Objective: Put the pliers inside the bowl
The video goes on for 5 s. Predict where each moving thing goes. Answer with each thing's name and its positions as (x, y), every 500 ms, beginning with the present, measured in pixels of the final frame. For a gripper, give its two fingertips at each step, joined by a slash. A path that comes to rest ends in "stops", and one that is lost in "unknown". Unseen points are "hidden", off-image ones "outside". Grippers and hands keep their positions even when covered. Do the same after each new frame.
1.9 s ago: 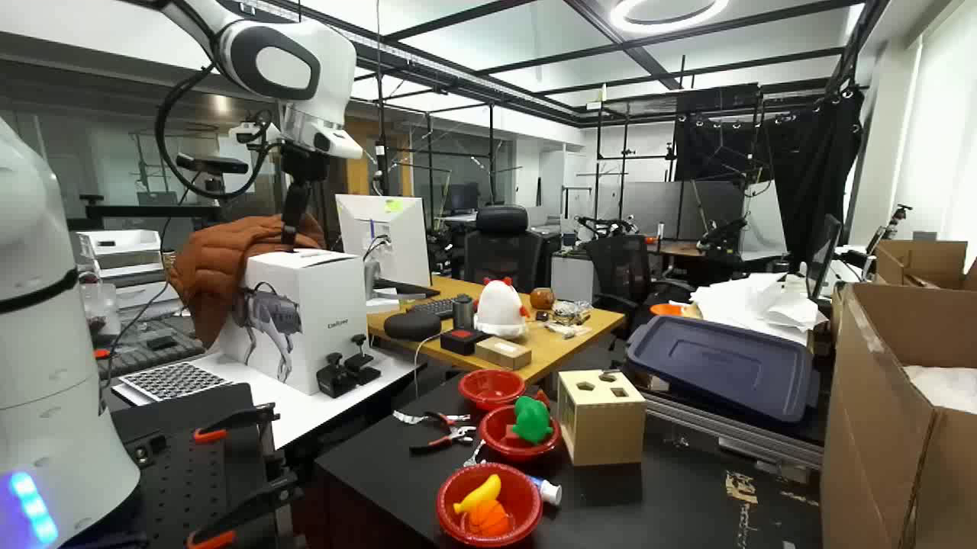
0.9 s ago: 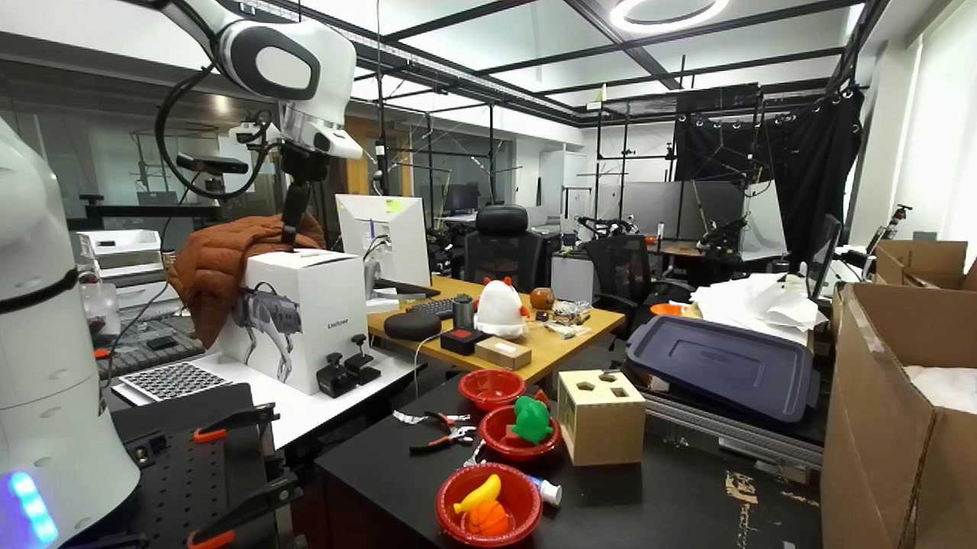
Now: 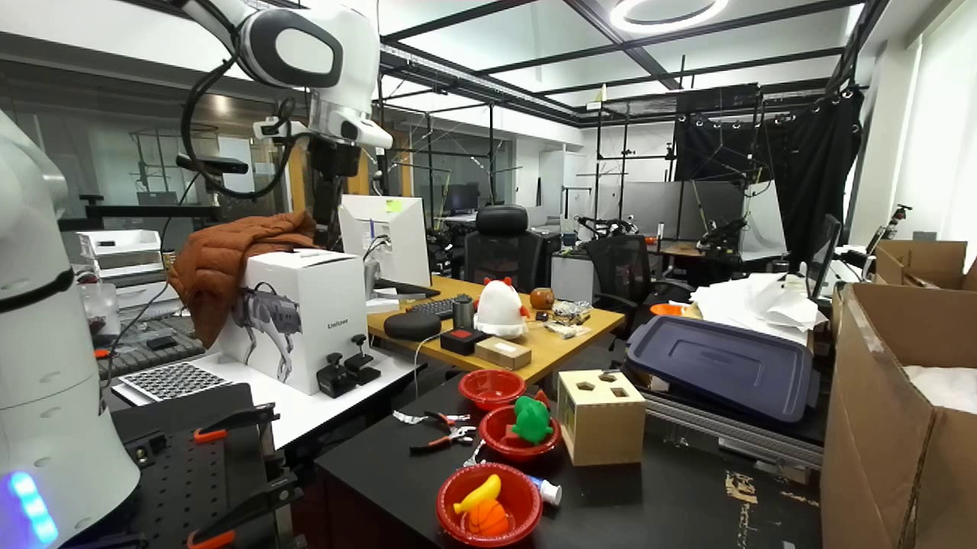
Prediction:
gripper: (320, 245)/(325, 232) (376, 238)/(376, 226) (438, 260)/(425, 249) (485, 306)/(465, 294) (499, 356)/(472, 343) (525, 366)/(496, 353) (526, 366)/(497, 353) (526, 366)/(497, 353) (525, 367)/(496, 354) (501, 366)/(473, 351) (471, 379)/(442, 364)

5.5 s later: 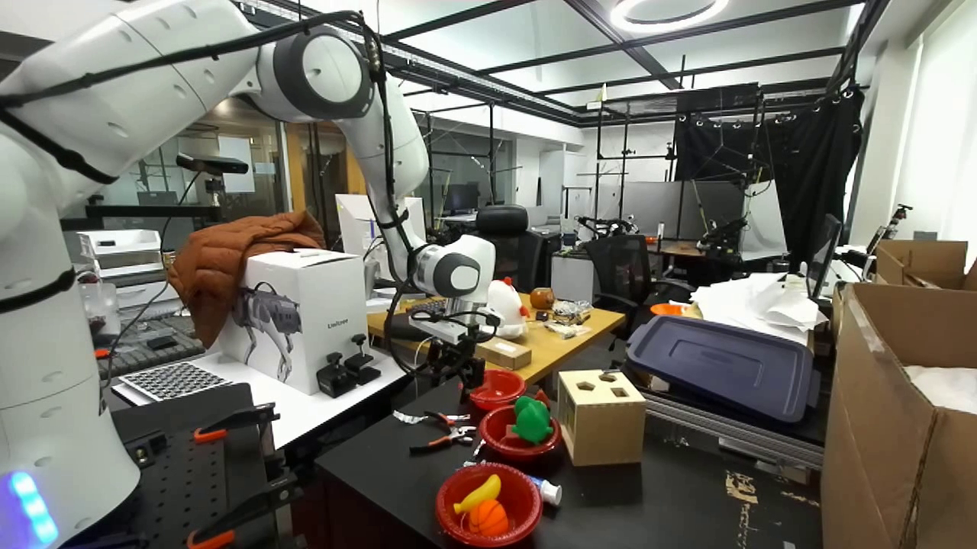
gripper: (462, 402)/(435, 386) (450, 425)/(427, 408) (442, 434)/(422, 417) (449, 451)/(430, 432) (446, 455)/(428, 436) (435, 458)/(421, 441) (426, 450)/(422, 445) (429, 452)/(426, 449) (436, 454)/(433, 450) (430, 452)/(425, 449) (427, 441)/(421, 438)

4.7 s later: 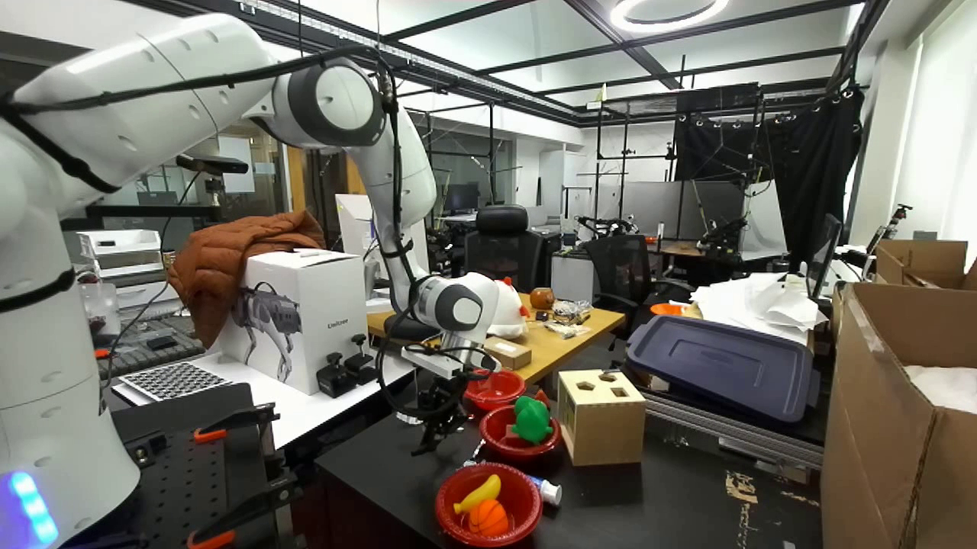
red and black pliers: (438, 436) (435, 425) (444, 423) (456, 441) (459, 468) (455, 492) (473, 498) (481, 490) (483, 493) (491, 498) (494, 497)
gripper: (429, 449)/(425, 446) (427, 436)/(421, 433) (437, 431)/(431, 428) (456, 456)/(449, 453) (453, 483)/(446, 479) (448, 511)/(441, 507) (470, 512)/(463, 509) (480, 504)/(474, 501) (476, 509)/(470, 505) (482, 513)/(478, 510) (484, 511)/(468, 501)

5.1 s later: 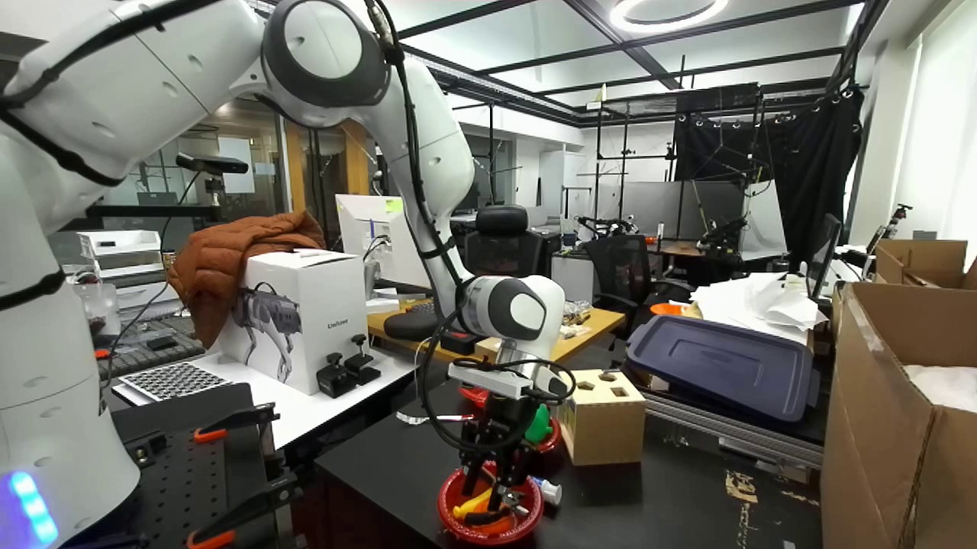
gripper: (491, 508)/(467, 495) (516, 472)/(471, 451) (520, 439)/(476, 423) (531, 382)/(486, 374) (550, 343)/(503, 342) (559, 329)/(512, 329) (564, 320)/(517, 321) (565, 319)/(518, 319) (552, 305)/(508, 300) (523, 294)/(486, 283) (505, 291)/(472, 278)

